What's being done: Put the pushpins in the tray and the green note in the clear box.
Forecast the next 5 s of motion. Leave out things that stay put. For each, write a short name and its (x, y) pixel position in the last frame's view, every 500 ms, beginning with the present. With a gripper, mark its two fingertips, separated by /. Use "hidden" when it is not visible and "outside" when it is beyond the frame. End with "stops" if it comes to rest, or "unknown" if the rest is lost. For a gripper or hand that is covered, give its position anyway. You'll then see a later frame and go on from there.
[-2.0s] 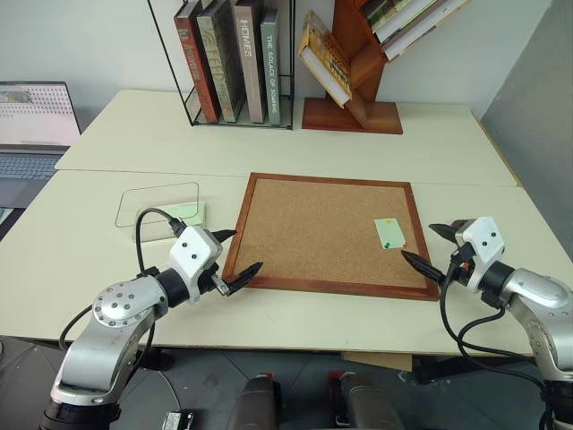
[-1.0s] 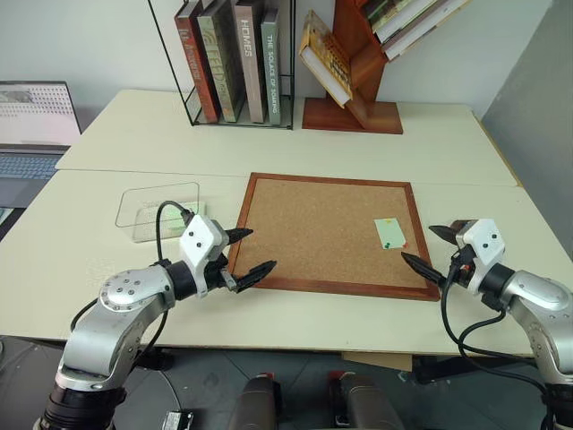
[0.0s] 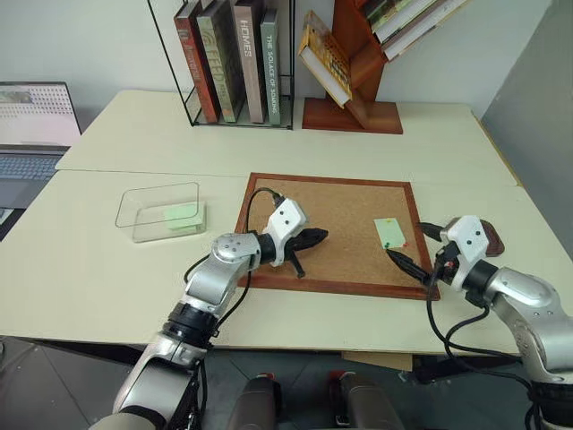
right gripper: (417, 224)/(386, 250) (407, 219)/(383, 236) (397, 216)/(381, 224) (389, 217)/(383, 220) (413, 221)/(410, 222) (456, 227)/(454, 229) (476, 232)/(471, 237) (479, 231)/(465, 243) (472, 222)/(445, 240) (444, 221)/(416, 238) (418, 235)/(397, 247)

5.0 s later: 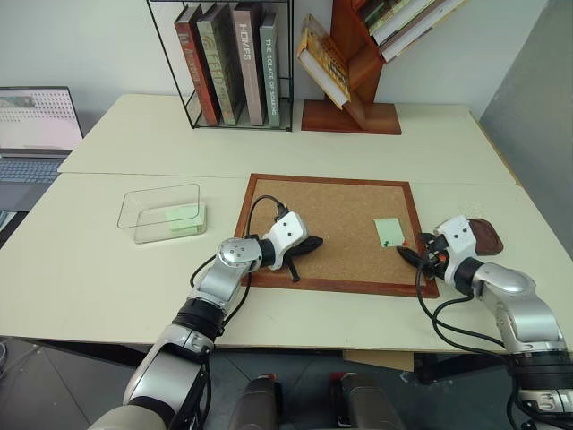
red pushpin: (404, 243) (404, 243) (401, 229) hidden hidden hidden hidden (475, 231) stops
green pushpin: (386, 244) (386, 244) (386, 244) (386, 244) (386, 244) (386, 244) (386, 244) (386, 244) (384, 241) (380, 231) (379, 229)
green paper note: (389, 233) (389, 233) (389, 233) (389, 233) (389, 233) (389, 233) (389, 233) (389, 233) (389, 232) (384, 226) (383, 223)
left gripper: (323, 239)/(323, 242) (323, 239)/(323, 242) (322, 239)/(322, 242) (322, 239)/(322, 242) (322, 239)/(322, 242) (323, 239)/(323, 242) (323, 239)/(323, 242) (323, 239)/(323, 242) (323, 239)/(323, 242) (323, 239)/(323, 242) (327, 219)/(330, 238)
right gripper: (418, 235)/(397, 247) (406, 240)/(400, 245) (401, 227)/(399, 231) (436, 227)/(433, 231) (473, 232)/(468, 236) (469, 216)/(451, 223) (406, 229)/(390, 241) (390, 236)/(379, 245) (384, 238)/(381, 241) (379, 228)/(377, 232) (378, 226)/(376, 230)

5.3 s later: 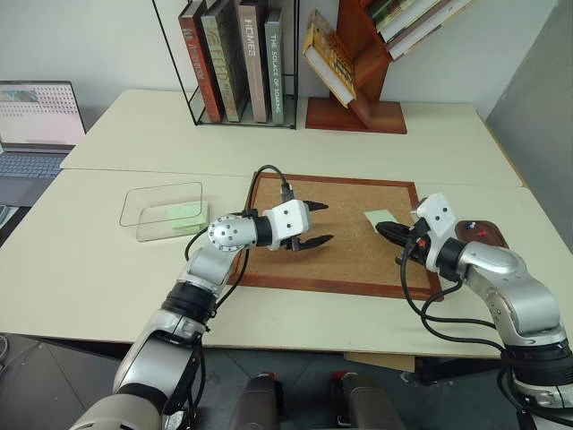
green pushpin: (378, 228) (372, 230) (366, 232) (366, 227) (390, 213) (413, 199) hidden hidden hidden hidden hidden
green paper note: (382, 221) (376, 225) (369, 226) (359, 229) (357, 232) (355, 235) (342, 213) (338, 210) (273, 203) (192, 195) (118, 192)
left gripper: (329, 207)/(334, 236) (353, 205)/(354, 240) (367, 213)/(365, 239) (365, 227)/(363, 232) (364, 231)/(363, 234) (363, 234)/(363, 236) (350, 209)/(349, 212) (345, 205)/(345, 209) (279, 199)/(278, 203) (197, 193)/(196, 196) (121, 190)/(121, 193)
right gripper: (378, 225)/(376, 228) (371, 227)/(370, 231) (365, 229)/(365, 233) (366, 225)/(365, 229) (389, 211)/(388, 214) (413, 196)/(411, 199) (467, 227)/(464, 230) (471, 225)/(459, 236) (430, 214)/(416, 235) (379, 202)/(365, 234) (329, 198)/(318, 238)

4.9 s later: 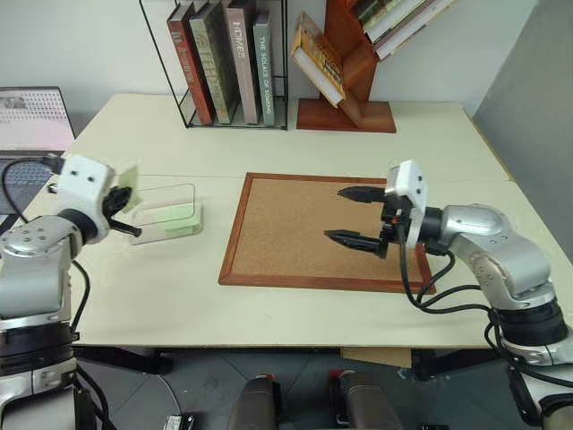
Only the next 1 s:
green paper note: (128, 189) (137, 207) (150, 219)
left gripper: (131, 188)/(131, 191) (133, 200)/(133, 205) (147, 202)/(145, 211)
right gripper: (338, 193)/(324, 233) (326, 202)/(314, 242) (324, 204)/(312, 245)

